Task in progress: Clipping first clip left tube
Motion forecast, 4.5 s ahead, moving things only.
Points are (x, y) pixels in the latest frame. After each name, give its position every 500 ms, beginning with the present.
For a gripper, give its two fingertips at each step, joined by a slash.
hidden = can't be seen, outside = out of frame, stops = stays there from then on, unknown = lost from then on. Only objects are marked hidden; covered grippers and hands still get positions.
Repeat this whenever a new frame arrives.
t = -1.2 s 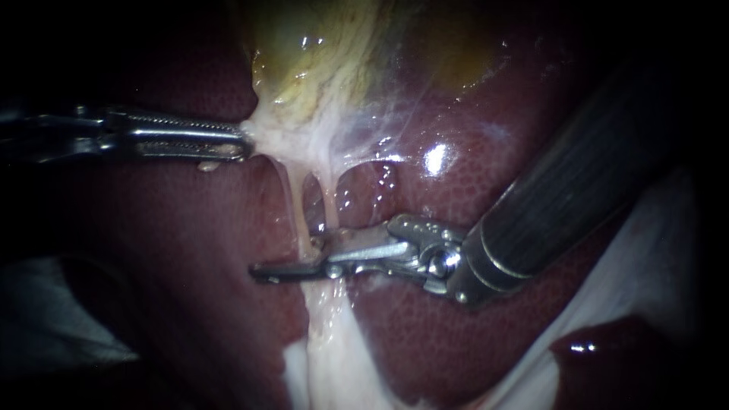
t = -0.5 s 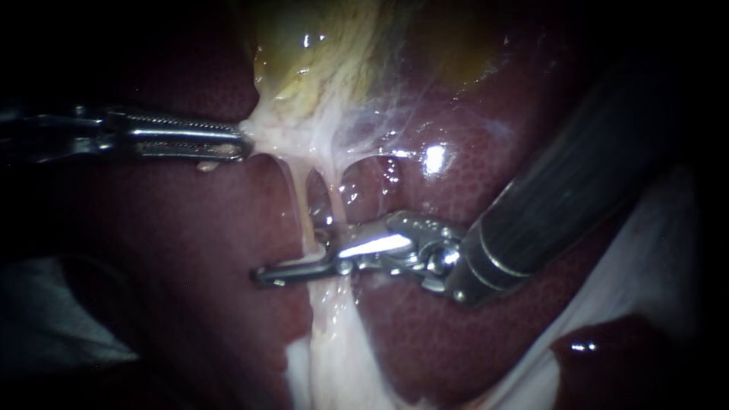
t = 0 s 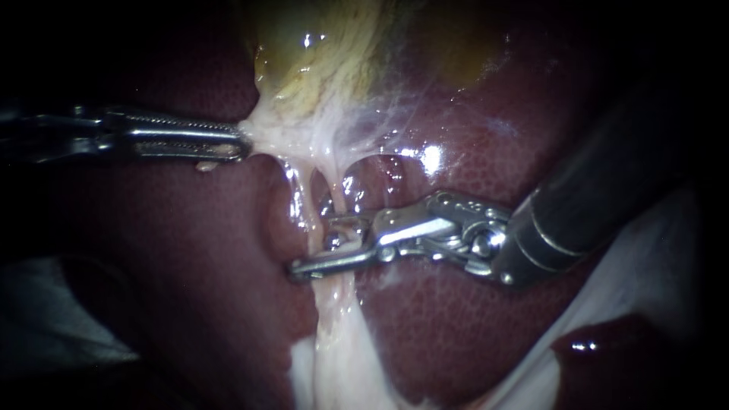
white surgical clip: (337, 244) (345, 261) (339, 274) (349, 275) (345, 280) (328, 289) (300, 297) (292, 301) (303, 310) (294, 314)
beige cystic duct tube: (313, 235) (316, 237) (313, 237) (315, 238) (310, 239) (305, 240) (298, 242) (294, 244) (299, 246) (299, 248)
right gripper: (290, 272)/(316, 228) (312, 297)/(314, 243) (305, 311)/(306, 254) (318, 312)/(315, 257) (315, 317)/(308, 262) (298, 326)/(287, 272) (268, 333)/(257, 281) (258, 337)/(247, 287) (268, 345)/(254, 301) (254, 334)/(248, 314)

